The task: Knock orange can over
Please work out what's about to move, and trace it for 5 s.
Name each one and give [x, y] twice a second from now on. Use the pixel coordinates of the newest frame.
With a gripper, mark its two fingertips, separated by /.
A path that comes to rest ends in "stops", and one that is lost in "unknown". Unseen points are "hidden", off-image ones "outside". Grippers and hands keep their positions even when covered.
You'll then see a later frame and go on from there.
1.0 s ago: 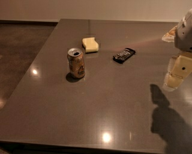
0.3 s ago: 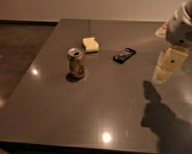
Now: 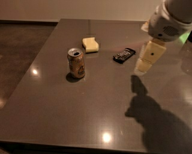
orange can: [76, 63] [76, 63] [76, 63] [76, 63] [76, 63] [76, 63] [76, 63] [80, 60] [88, 52] [101, 48] [111, 49]
robot gripper: [138, 74]/[142, 28] [116, 70]/[123, 31] [100, 71]/[108, 35] [89, 72]/[97, 39] [78, 74]/[85, 43] [73, 73]/[80, 45] [70, 72]/[76, 49] [75, 63]/[78, 53] [83, 56]/[86, 47] [97, 52]/[98, 43] [106, 54]/[107, 45]

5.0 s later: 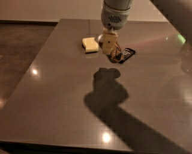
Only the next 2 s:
orange can: [111, 49] [114, 55] [114, 59] [109, 63] [94, 67]
robot gripper: [106, 54]/[107, 45] [109, 61]/[110, 51] [110, 65]/[110, 55] [109, 71]/[110, 56] [108, 82]/[109, 52]

